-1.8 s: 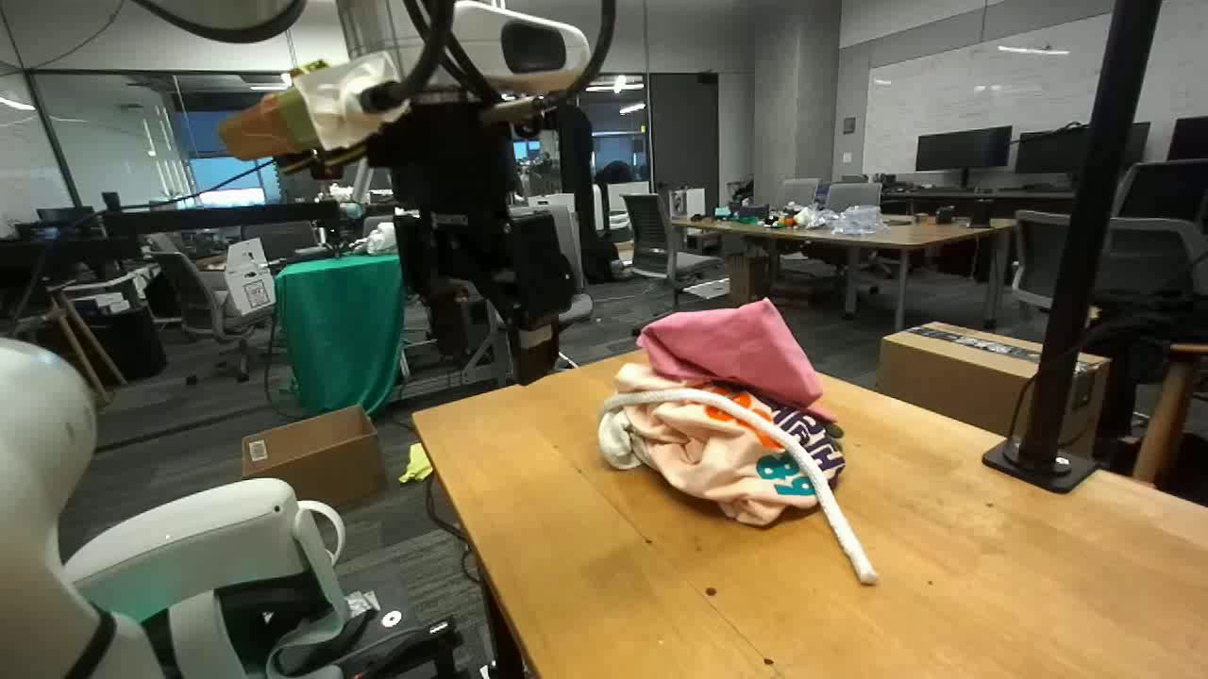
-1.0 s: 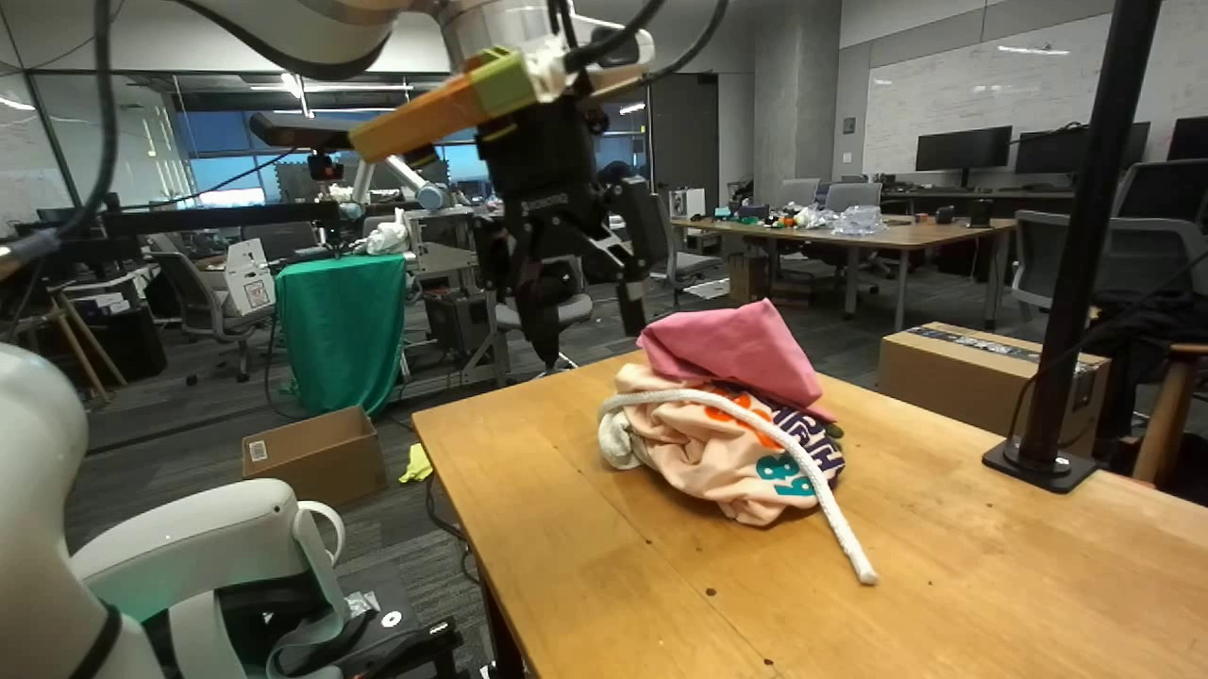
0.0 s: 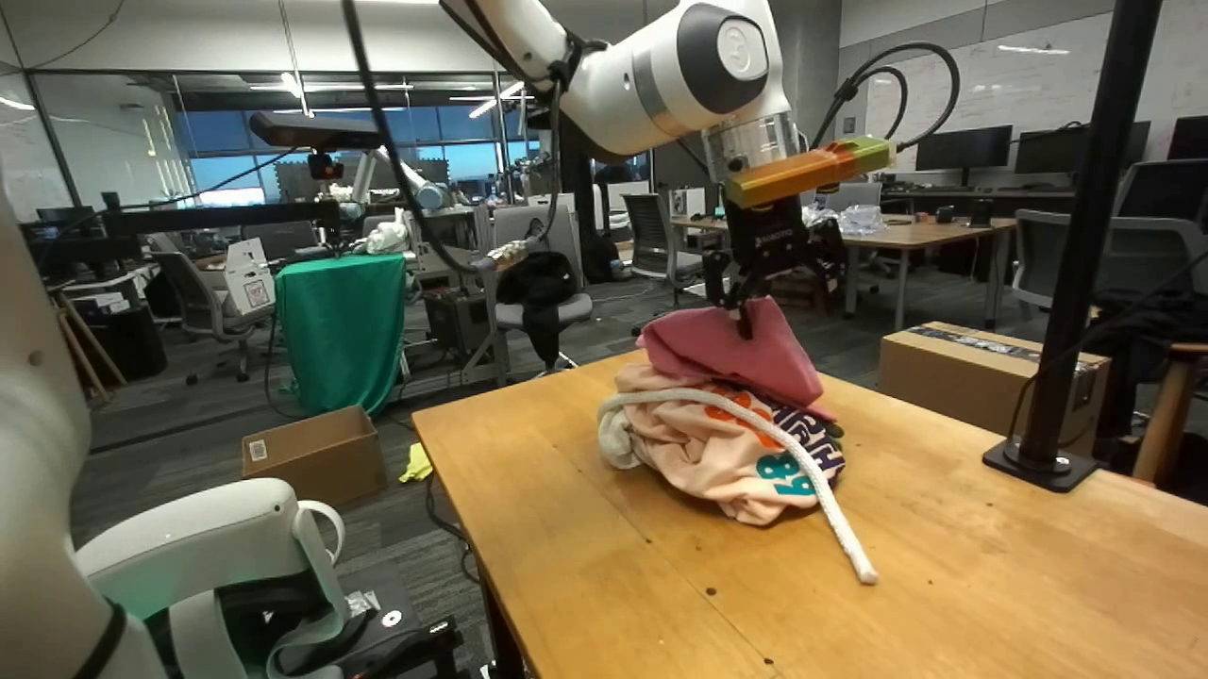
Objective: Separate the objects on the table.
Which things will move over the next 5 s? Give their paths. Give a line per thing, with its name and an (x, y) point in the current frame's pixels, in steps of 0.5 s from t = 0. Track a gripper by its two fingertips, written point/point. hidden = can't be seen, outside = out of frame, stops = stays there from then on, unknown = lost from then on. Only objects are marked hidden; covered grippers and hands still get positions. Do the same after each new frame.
pink cloth: (732, 358) (731, 358) (731, 357) (726, 356) (723, 361) (790, 358) (881, 354) (980, 352) (1132, 387) hidden hidden
gripper: (823, 315)/(751, 338) (821, 305)/(756, 319) (785, 333)/(716, 323) (759, 337)/(698, 322) (734, 341)/(710, 335) (730, 341)/(725, 339) (813, 285)/(807, 285) (980, 216)/(970, 217) outside outside outside

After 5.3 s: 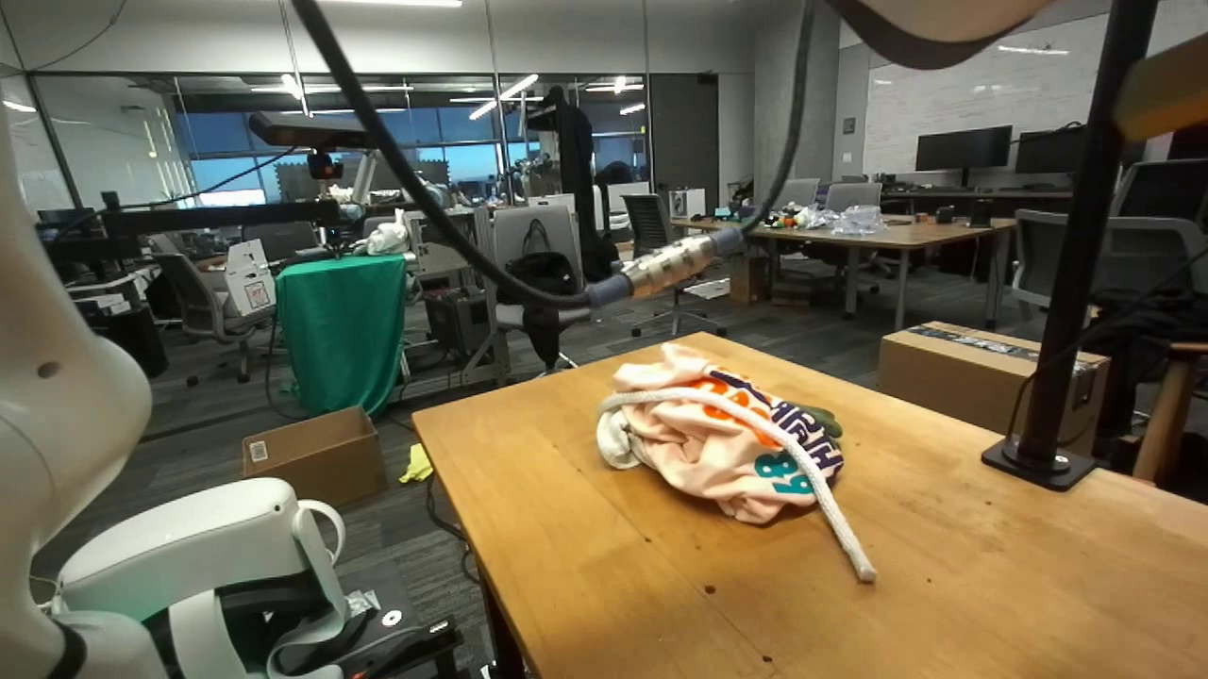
peach printed cloth bag: (729, 439) (729, 439) (729, 439) (729, 439) (729, 439) (734, 441) (736, 443) (738, 443) (769, 417) (818, 374) (870, 330)
gripper: outside (982, 324)/(874, 321) (802, 370)/(724, 353) (731, 383)/(658, 356) (734, 388)/(663, 370) (751, 393)/(682, 386) (739, 405)/(690, 400) (724, 408)/(714, 407) (797, 337)/(789, 337) (875, 222)/(866, 224) (941, 127)/(931, 131)

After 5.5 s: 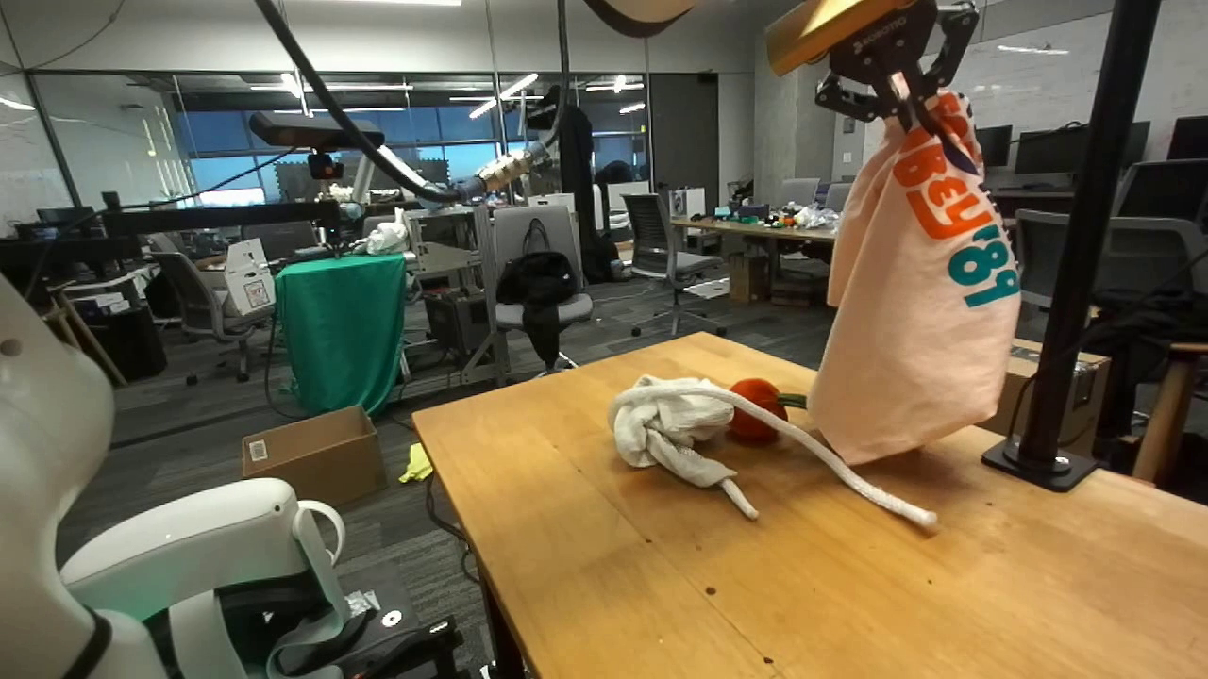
peach printed cloth bag: (917, 289) (862, 280) (806, 271) (763, 267) (725, 277) (694, 298) (691, 327) (689, 356) stops
gripper: (932, 131)/(921, 135) (848, 141)/(841, 145) (787, 146)/(780, 149) (743, 155)/(738, 158) (704, 178)/(698, 180) (684, 215)/(679, 216) (691, 252)/(685, 253) (703, 242)/(665, 246) (756, 217)/(692, 221) (789, 262)/(717, 258) (774, 336)/(701, 327)

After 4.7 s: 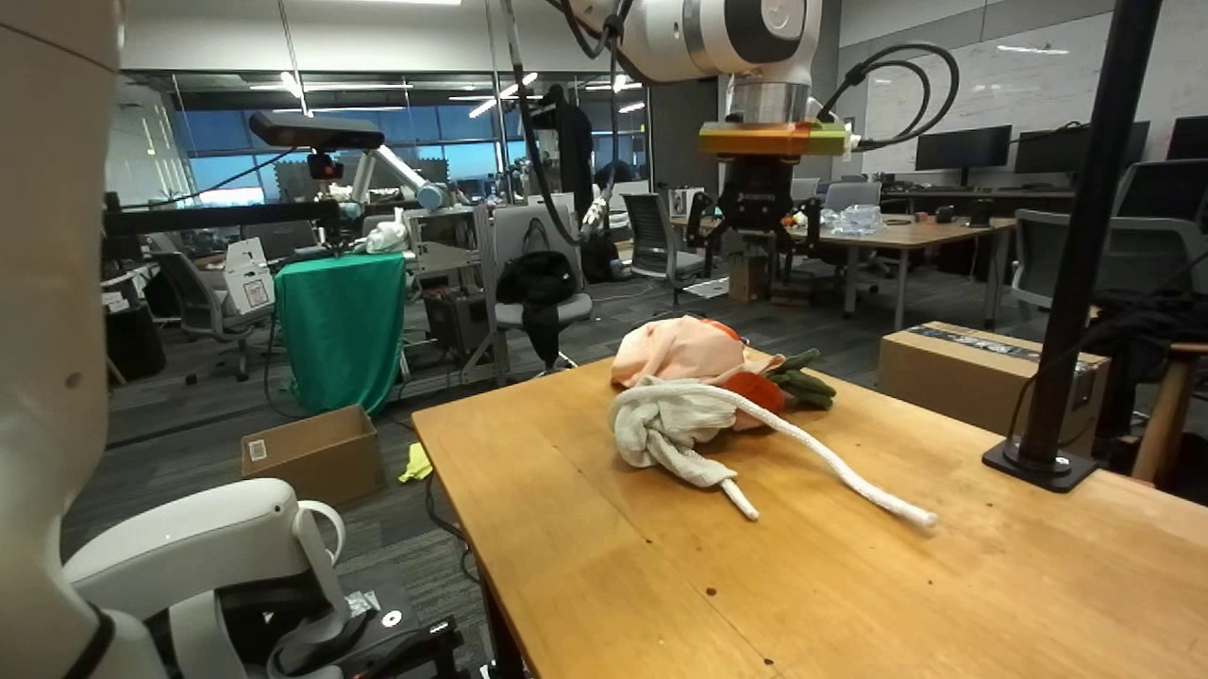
white rope: (762, 447) (762, 447) (762, 447) (762, 447) (762, 447) (762, 447) (763, 447) (758, 448) (750, 448) (767, 428) (796, 403)
white towel: (672, 428) (672, 428) (672, 428) (672, 428) (672, 428) (672, 428) (673, 428) (675, 428) (679, 428) (689, 429) (703, 434)
gripper: (785, 286)/(713, 280) (769, 353)/(696, 344) (779, 387)/(702, 377) (796, 405)/(720, 403) (807, 403)/(743, 414) (802, 413)/(747, 429) (794, 422)/(756, 435) (780, 430)/(772, 433) (789, 423)/(783, 425) (819, 374)/(811, 376) (856, 321)/(845, 325)

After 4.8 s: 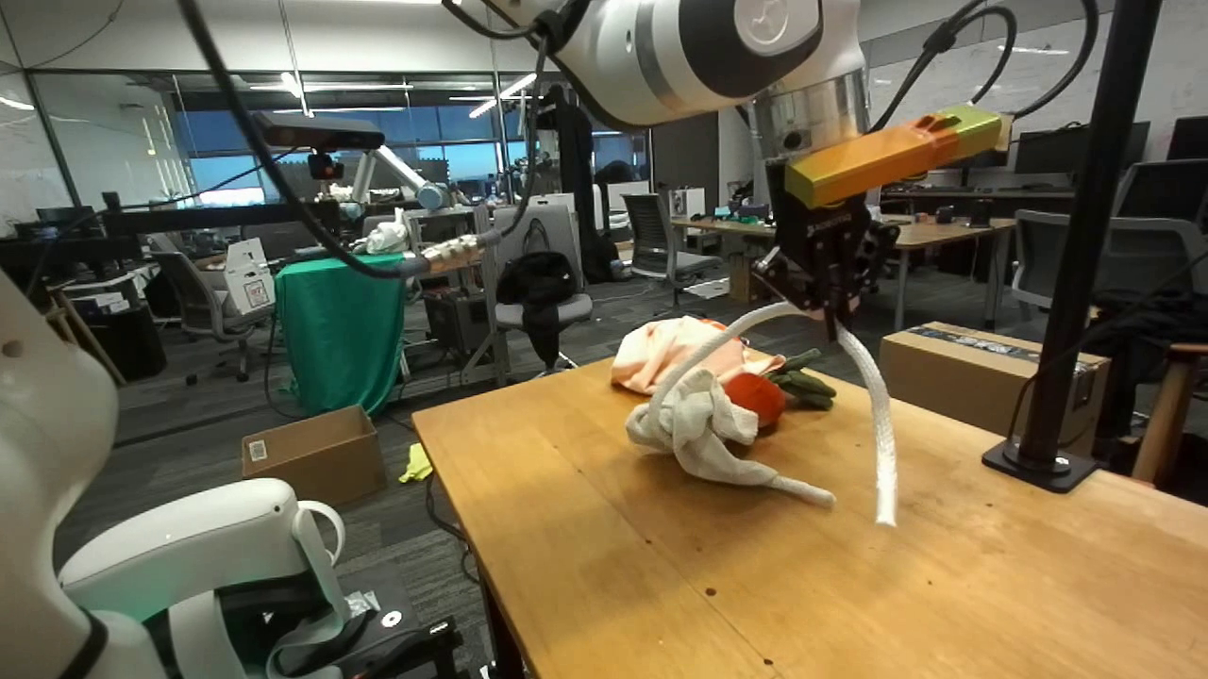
white rope: (783, 409) (819, 396) (874, 397) (941, 400) (934, 438) (952, 489) (970, 540) (990, 589) (1030, 598) (1070, 607) (1104, 615)
gripper: (841, 336)/(831, 339) (876, 303)/(862, 307) (943, 276)/(924, 281) (1071, 209)/(1039, 218) (1063, 284)/(1031, 288) (1062, 408)/(1036, 405) (1087, 542)/(1062, 534) (1041, 579)/(1021, 569) outside/(1141, 664) outside outside/(1119, 656)

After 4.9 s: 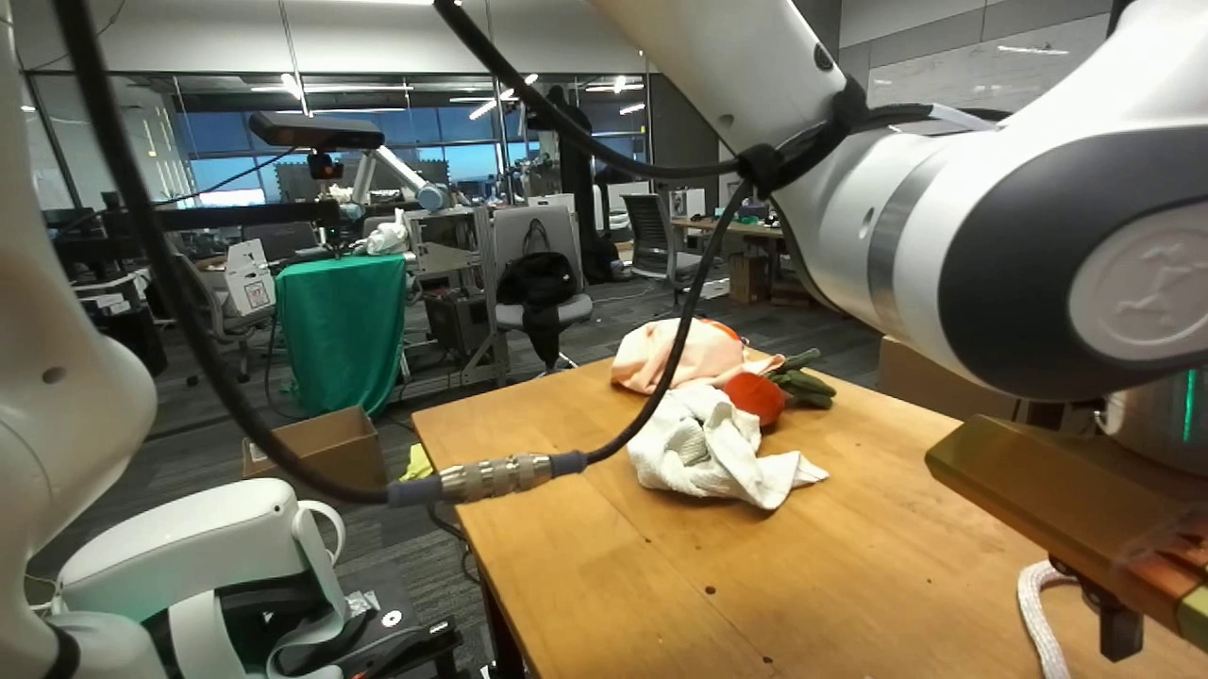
plush carrot toy: (766, 396) (766, 396) (766, 396) (766, 396) (766, 396) (767, 396) (772, 394) (772, 394) (772, 394) (790, 383) (808, 372)
gripper: outside/(1127, 666) (1160, 619)/(1003, 536) (914, 459)/(820, 424) (838, 414)/(754, 393) (808, 406)/(731, 392) (802, 399)/(731, 396) (806, 383)/(738, 383) (801, 391)/(734, 388) (780, 404)/(734, 399) (775, 401)/(759, 399) (799, 372)/(786, 371)

